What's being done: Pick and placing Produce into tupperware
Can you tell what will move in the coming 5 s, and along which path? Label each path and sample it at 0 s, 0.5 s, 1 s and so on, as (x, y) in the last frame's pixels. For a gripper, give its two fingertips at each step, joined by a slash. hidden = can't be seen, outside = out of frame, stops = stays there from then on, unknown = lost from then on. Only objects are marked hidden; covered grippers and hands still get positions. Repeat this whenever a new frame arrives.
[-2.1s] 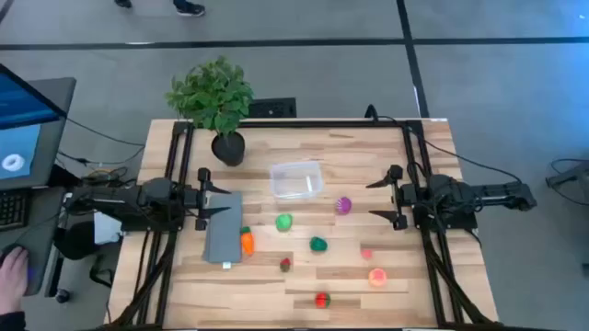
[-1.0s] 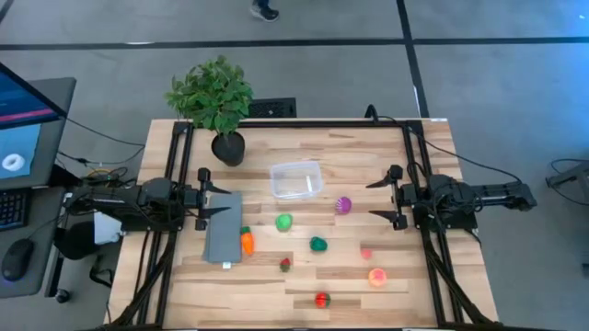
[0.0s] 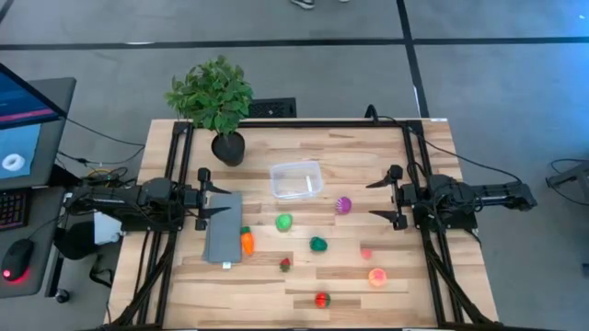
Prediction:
robot's right gripper: (369, 212)/(366, 187) (369, 212)/(366, 187) (369, 211)/(366, 187) (369, 209)/(366, 185) (368, 203)/(367, 181) (367, 196)/(368, 174) (367, 191)/(370, 170) (368, 201)/(366, 181) (358, 202)/(359, 184) (335, 211)/(335, 191) (336, 201)/(343, 184)

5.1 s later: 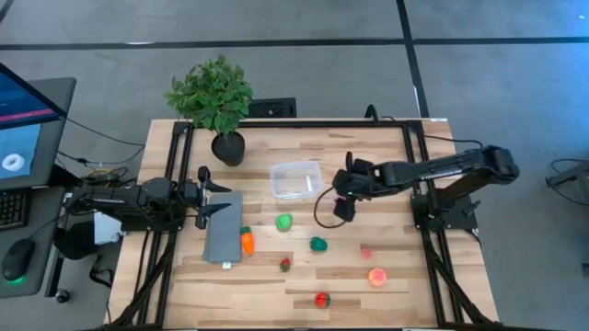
robot's right gripper: (335, 201)/(343, 184) (339, 198)/(352, 183) (334, 198)/(348, 185) (335, 207)/(348, 192) (337, 206)/(349, 192) (337, 207)/(350, 192) (337, 209)/(350, 194) stops

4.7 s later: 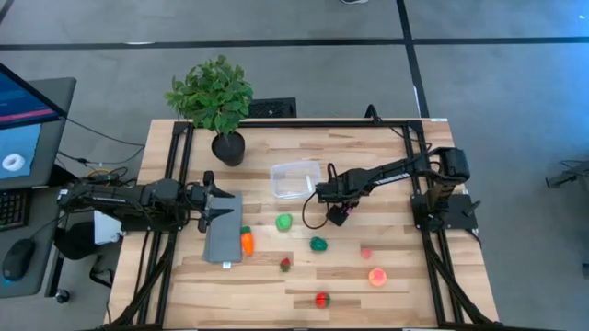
purple striped toy onion: (347, 206) (347, 206) hidden hidden hidden hidden hidden (293, 174) (290, 177) stops
robot's right gripper: (341, 211)/(352, 196) (343, 211)/(353, 198) (344, 211)/(353, 198) (340, 211)/(349, 196) (325, 203)/(333, 187) (307, 196)/(313, 179) (292, 185)/(296, 167) (289, 178)/(294, 162) (285, 184)/(288, 168) (284, 186)/(287, 170) (283, 190)/(286, 169)

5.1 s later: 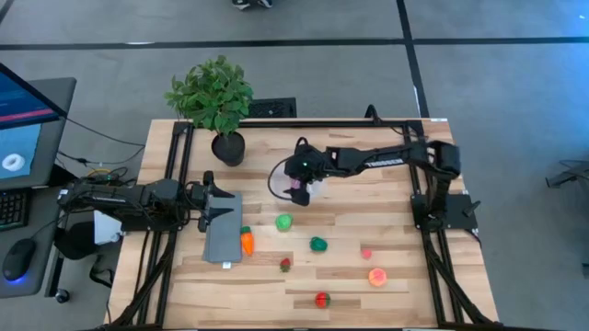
robot's right gripper: (284, 192)/(286, 170) (323, 205)/(325, 180) (359, 233)/(369, 207) (372, 265)/(385, 242) (379, 278)/(392, 256) (377, 281)/(391, 260) (373, 282)/(388, 262) (373, 281)/(390, 263) (368, 280)/(384, 263) (361, 276)/(379, 262) (363, 279)/(381, 266)

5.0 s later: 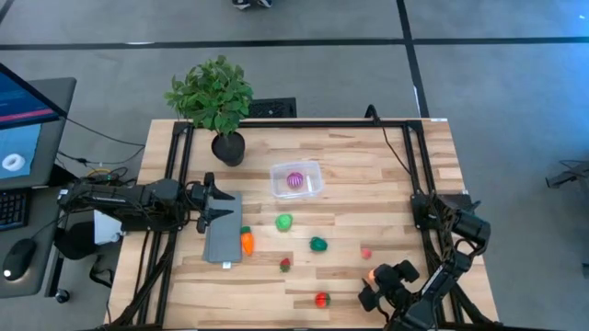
toy peach: (377, 277) (376, 277) (376, 278) (364, 277) hidden (329, 236) (325, 211) (334, 190) (329, 177) (316, 173) (305, 170)
robot's right gripper: (363, 279)/(381, 266) (365, 277)/(379, 267) (365, 277)/(378, 267) (355, 279)/(368, 267) (335, 269)/(347, 255) (315, 245)/(325, 230) (317, 212)/(328, 198) (322, 193)/(335, 180) (316, 179)/(329, 167) (300, 167)/(310, 155) (294, 172)/(302, 161)

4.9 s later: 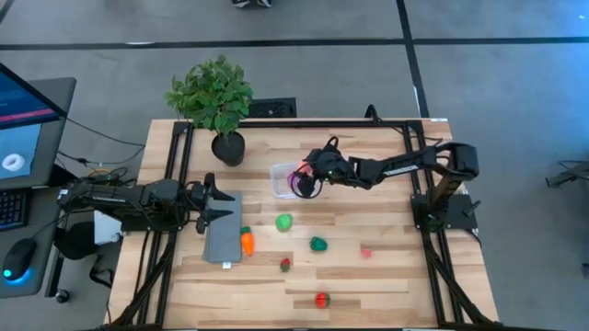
robot's right gripper: (294, 172)/(303, 160) (294, 172)/(302, 160) (294, 172)/(303, 161) (292, 174)/(303, 160) (293, 185)/(302, 169) (318, 203)/(328, 187) (340, 227)/(351, 211) (359, 245)/(367, 229) (362, 254)/(369, 238) (370, 255)/(377, 238) (364, 255)/(373, 240)

